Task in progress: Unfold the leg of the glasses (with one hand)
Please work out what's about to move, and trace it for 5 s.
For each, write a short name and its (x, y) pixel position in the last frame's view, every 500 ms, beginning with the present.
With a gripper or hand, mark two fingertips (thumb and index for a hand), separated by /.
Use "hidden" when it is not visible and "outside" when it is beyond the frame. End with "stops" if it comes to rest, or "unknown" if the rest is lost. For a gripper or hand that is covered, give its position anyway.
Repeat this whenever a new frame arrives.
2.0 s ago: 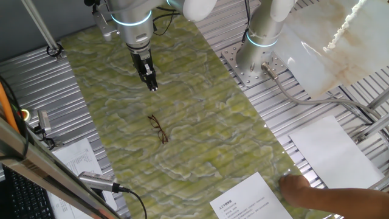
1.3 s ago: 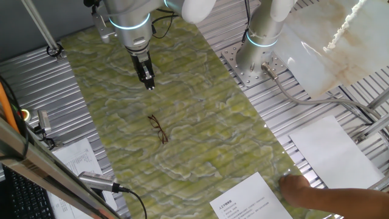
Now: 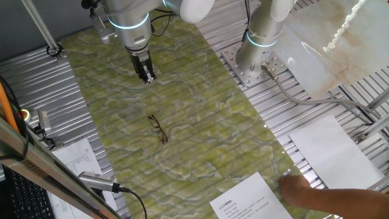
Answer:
hand on the right: (280, 185)/(283, 177) (280, 185)/(283, 177) (279, 186)/(282, 178) (279, 186)/(282, 178) (280, 185)/(282, 177) (280, 185)/(283, 177) (280, 184)/(283, 176) (280, 185)/(283, 177) (280, 184)/(283, 176) (268, 153)/(263, 136) (261, 154)/(261, 139)
gripper: (147, 83)/(147, 83) (147, 83)/(147, 83) (147, 83)/(147, 83) (147, 83)/(147, 83) (147, 83)/(147, 83) (147, 83)/(147, 83) (148, 83)/(148, 83) (147, 86)/(147, 86) (146, 94)/(146, 94) (144, 102)/(144, 102) (141, 108)/(141, 108)

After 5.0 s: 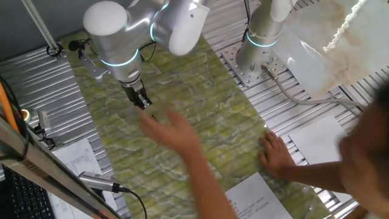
hand on the left: (168, 110)/(137, 109) (150, 63)/(105, 75) (146, 57)/(105, 74) (145, 56)/(103, 69) (153, 67)/(109, 75) (157, 68)/(114, 77) (160, 69)/(116, 80) (158, 76)/(115, 90) (164, 76)/(122, 89) (165, 71)/(124, 82) (165, 67)/(123, 78)
gripper: (142, 108)/(142, 108) (145, 113)/(145, 113) (146, 113)/(146, 113) (146, 113)/(146, 113) (150, 120)/(150, 120) (154, 124)/(154, 124) (155, 128)/(155, 128) (157, 132)/(157, 132) (159, 129)/(159, 129) (160, 122)/(160, 122) (159, 120)/(159, 120)

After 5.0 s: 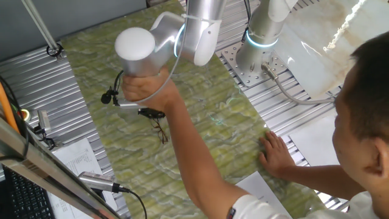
hand on the left: (165, 67)/(123, 78) (165, 80)/(123, 93) (165, 96)/(122, 112) (165, 93)/(123, 108) (167, 91)/(122, 107) (170, 93)/(128, 109) (170, 94)/(128, 110) (170, 96)/(128, 111) (170, 97)/(132, 111) (177, 126)/(150, 131) (204, 201)/(181, 202)
gripper: (159, 121)/(159, 121) (158, 139)/(158, 139) (159, 142)/(159, 142) (156, 135)/(156, 135) (159, 140)/(158, 140) (162, 135)/(157, 136) (162, 140)/(157, 141) (163, 138)/(158, 139) (161, 136)/(161, 136) (163, 133)/(161, 134) (165, 133)/(160, 134)

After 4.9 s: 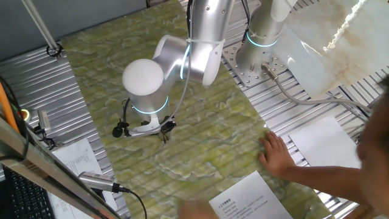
brown-framed glasses: (160, 128) (160, 127) (159, 127) (158, 125) (155, 123) (152, 121) (150, 118) (149, 116) stops
gripper: (164, 133)/(159, 135) (164, 133)/(163, 133) (162, 132)/(162, 132) (159, 129)/(159, 129) (157, 125)/(156, 125) (154, 121)/(153, 121) (150, 115)/(150, 116) (149, 112)/(148, 112) (148, 109)/(147, 109) stops

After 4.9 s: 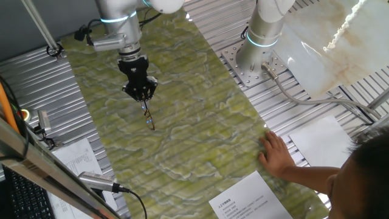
gripper: (147, 108)/(147, 108) (148, 107)/(147, 107) (147, 108)/(147, 108) (149, 107)/(148, 108) (148, 111)/(148, 111) (151, 111)/(146, 112) (153, 116)/(147, 116) (154, 122)/(148, 122) (151, 125)/(146, 125) (148, 123)/(143, 123) (148, 125)/(142, 125)

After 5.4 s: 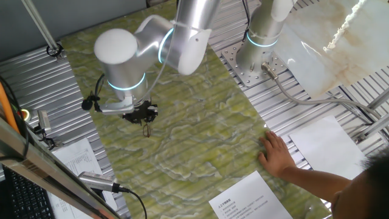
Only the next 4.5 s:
hand on the left: outside outside outside outside (177, 136)/(155, 128) (168, 112)/(140, 112) (155, 91)/(124, 100) (149, 88)/(120, 98) stops
gripper: (147, 124)/(142, 125) (147, 123)/(142, 124) (148, 123)/(143, 124) (149, 122)/(144, 123) (148, 120)/(144, 121) (150, 117)/(145, 119) (150, 117)/(146, 119) (150, 117)/(145, 118) (151, 118)/(146, 119) (148, 116)/(147, 116)

